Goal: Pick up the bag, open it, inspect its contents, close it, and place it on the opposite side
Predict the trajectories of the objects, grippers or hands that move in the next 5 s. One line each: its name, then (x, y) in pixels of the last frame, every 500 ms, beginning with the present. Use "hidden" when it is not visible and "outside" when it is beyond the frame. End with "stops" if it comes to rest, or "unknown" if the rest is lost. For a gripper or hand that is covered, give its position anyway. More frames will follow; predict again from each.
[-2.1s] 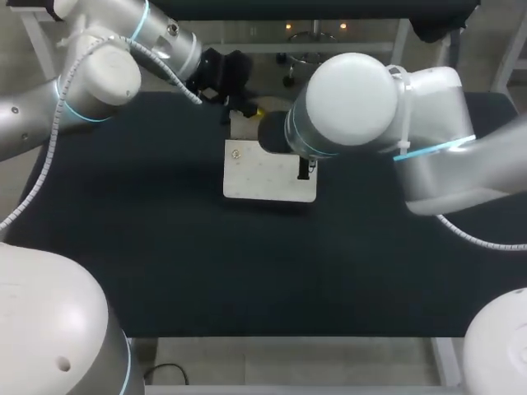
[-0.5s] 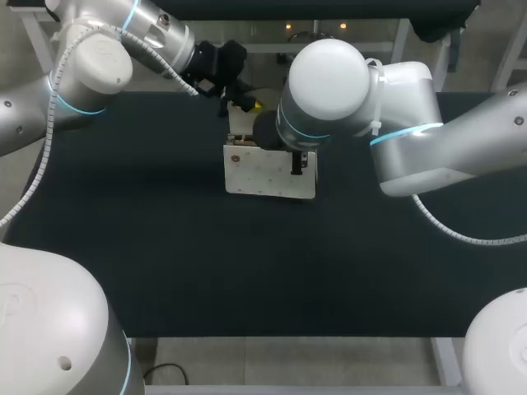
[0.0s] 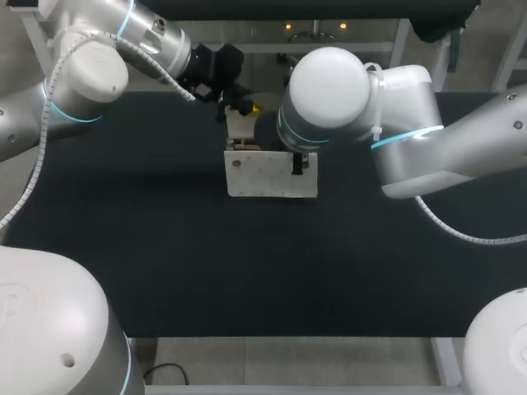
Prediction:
robot's right gripper: (294, 141) (291, 142) (291, 150) (293, 148) (291, 153) (290, 158) (289, 158) (289, 158) (289, 157) (289, 157) (289, 149)

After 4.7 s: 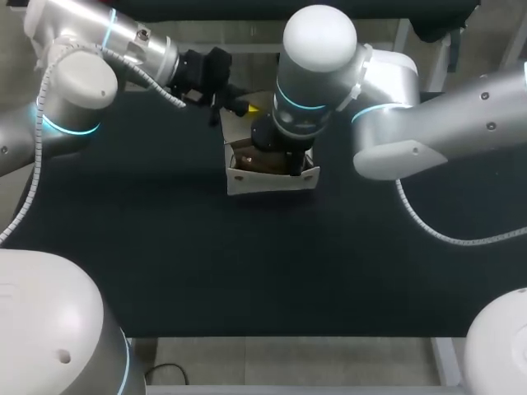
white handbag: (269, 146) (268, 153) (266, 160) (262, 160) (259, 163) (258, 167) (257, 172) (255, 177) (254, 180) stops
robot's left gripper: (255, 107) (258, 109) (256, 116) (250, 119) (252, 127) (251, 128) (248, 136) (248, 146) (246, 151) stops
robot's right gripper: (289, 155) (292, 145) (298, 144) (302, 153) (305, 168) (306, 167) (295, 190) (288, 204) (285, 207) (285, 205) (284, 201)

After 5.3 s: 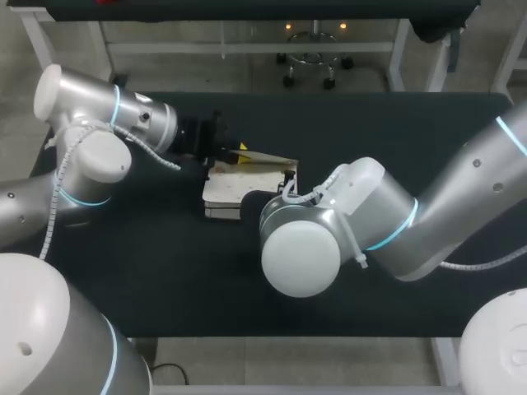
robot's left gripper: (245, 155) (244, 156) (245, 159) (244, 169) (243, 160) (241, 159) (240, 174) (241, 174) (239, 181) stops

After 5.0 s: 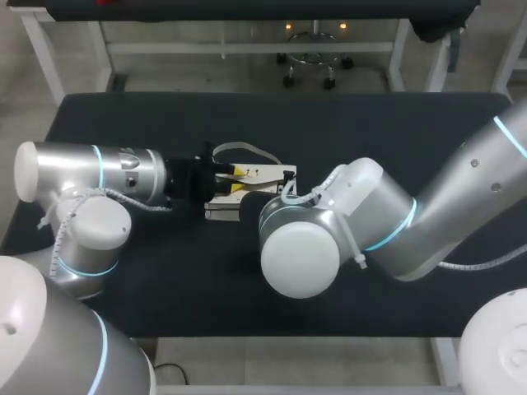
robot's left gripper: (239, 178) (236, 177) (237, 178) (238, 180) (239, 175) (234, 167) (228, 161) (211, 158) (214, 154) (223, 138) (215, 146)
robot's right gripper: (282, 200) (282, 200) (282, 200) (283, 200) (282, 200) (282, 198) (284, 192) (302, 173) (305, 170) (314, 150) (317, 146)

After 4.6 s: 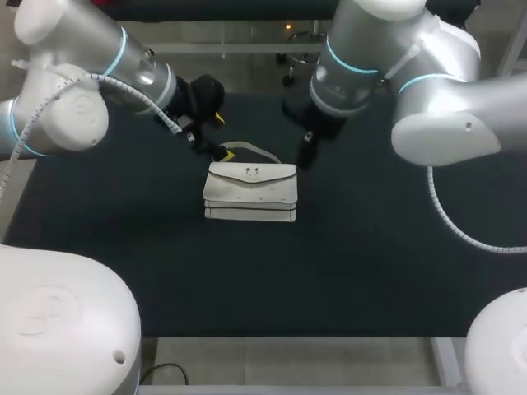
robot's left gripper: (223, 138) (212, 147) (205, 148) (202, 155) (199, 161) (205, 170) (208, 169) (210, 169) (213, 172) stops
robot's right gripper: (314, 149) (318, 146) (330, 151) (325, 156) (322, 159) (311, 171) (300, 175) (298, 176) (296, 179) stops

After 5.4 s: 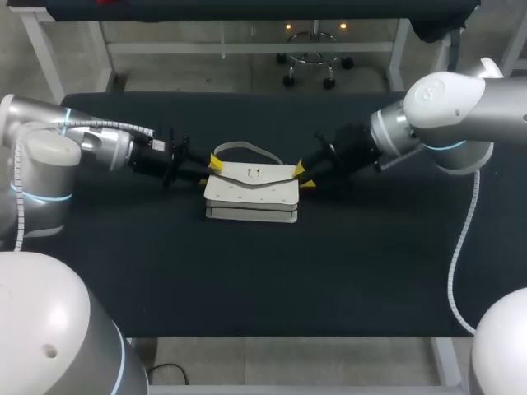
white handbag: (252, 190) (252, 190) (252, 190) (252, 189) (247, 188) (225, 179) (202, 170) (183, 163) (180, 163) (148, 151) (120, 138)
robot's left gripper: (213, 172) (207, 175) (211, 178) (212, 178) (210, 178) (198, 173) (165, 157) (142, 150) (142, 150) (106, 135) (82, 128)
robot's right gripper: (301, 179) (317, 178) (329, 177) (340, 175) (340, 174) (357, 164) (398, 151) (413, 143) (416, 140) (451, 129) (462, 120)

